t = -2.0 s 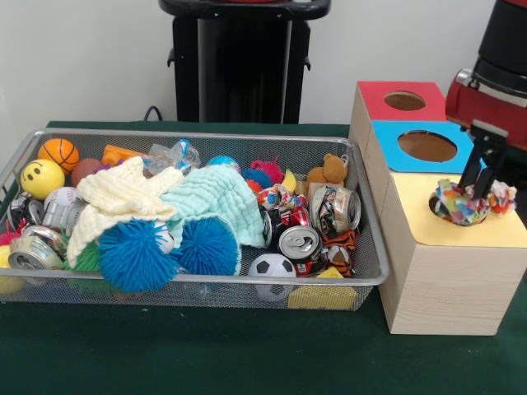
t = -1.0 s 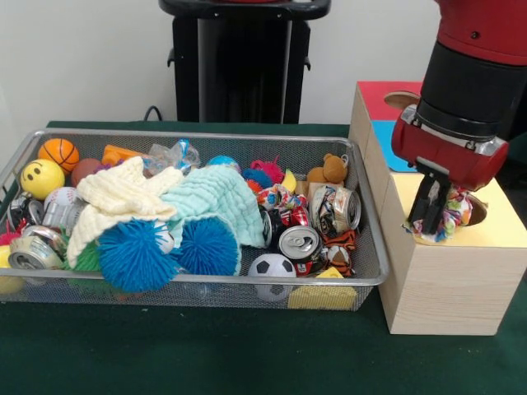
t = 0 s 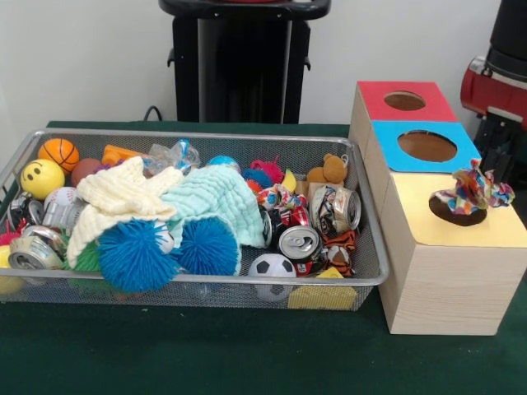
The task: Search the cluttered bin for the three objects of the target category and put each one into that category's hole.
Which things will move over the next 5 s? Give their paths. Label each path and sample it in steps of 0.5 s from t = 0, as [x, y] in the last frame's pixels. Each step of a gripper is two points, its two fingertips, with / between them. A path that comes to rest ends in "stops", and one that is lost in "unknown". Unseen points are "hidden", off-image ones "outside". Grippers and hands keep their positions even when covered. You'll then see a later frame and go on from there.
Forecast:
crumpled multicolored paper: [475, 189] [472, 192] [468, 197] [463, 201] [455, 203] [456, 204] [458, 205] [459, 208] [459, 215] hidden hidden
gripper: [486, 176]/[486, 176] [474, 176]/[474, 176] [468, 179]/[468, 179] [458, 193]/[458, 193] [437, 212]/[437, 212] [438, 214]/[438, 214] [442, 214]/[442, 214] [445, 219]/[445, 219] [442, 236]/[442, 236] [436, 257]/[436, 257] [435, 257]/[435, 257]

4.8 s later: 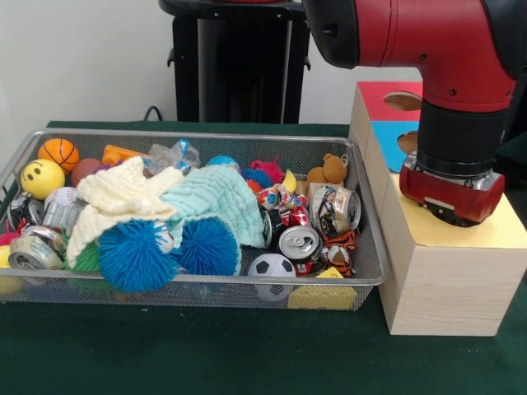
gripper: [436, 257]/[436, 257] [435, 257]/[435, 257] [435, 258]/[435, 258] [440, 257]/[425, 251] [448, 258]/[426, 249] [442, 257]/[442, 257] [442, 258]/[442, 258] [442, 258]/[442, 258] [442, 258]/[438, 256] [448, 259]/[426, 251] [448, 259]/[426, 250]

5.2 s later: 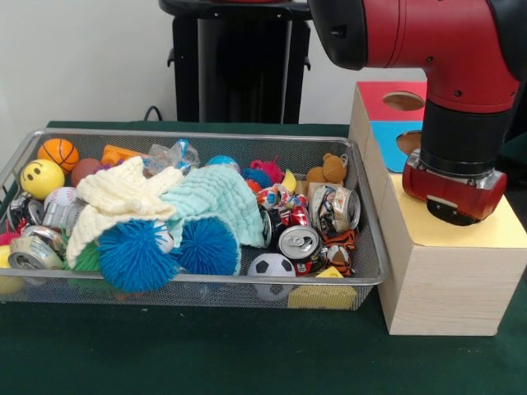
gripper: [448, 257]/[426, 249] [449, 253]/[427, 245] [457, 228]/[433, 220] [461, 215]/[434, 206] [454, 212]/[439, 207] [449, 203]/[449, 203] [456, 195]/[456, 195] [445, 179]/[445, 179] [388, 168]/[388, 168] [354, 149]/[354, 149] [318, 140]/[318, 140]

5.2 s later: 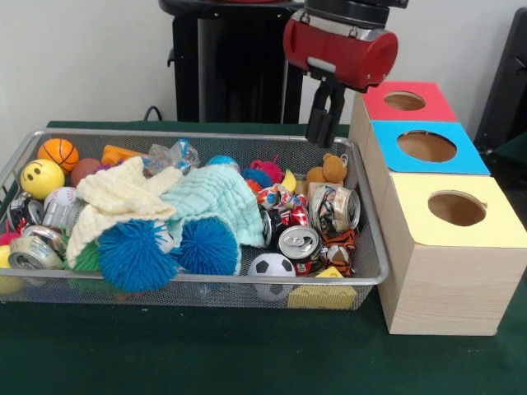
gripper: [313, 140]/[313, 140] [284, 147]/[284, 147] [271, 167]/[271, 167] [252, 173]/[252, 173] [240, 188]/[240, 188] [257, 187]/[257, 187] [295, 179]/[295, 179] [326, 180]/[304, 168] [321, 180]/[300, 168] [294, 179]/[275, 166] [286, 182]/[267, 168]

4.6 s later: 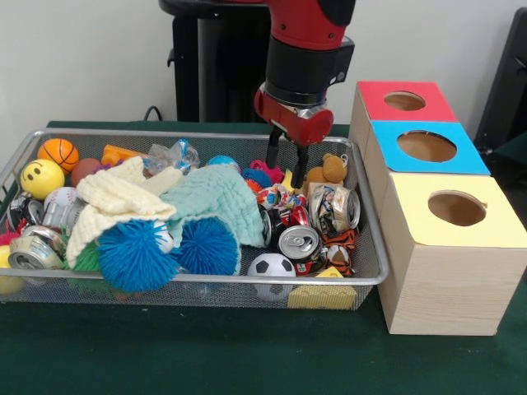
crumpled multicolored paper: [280, 198] [280, 198] [279, 199] [278, 200] [278, 200] [278, 200] [278, 199] [278, 198] [278, 198] [287, 196] [292, 196]
gripper: [288, 182]/[268, 168] [295, 182]/[276, 168] [296, 197]/[278, 183] [276, 206]/[259, 191] [261, 206]/[246, 191] [282, 205]/[266, 191] [294, 203]/[277, 189] [267, 197]/[253, 182] [243, 192]/[230, 178] [265, 197]/[251, 183] [284, 184]/[269, 171]

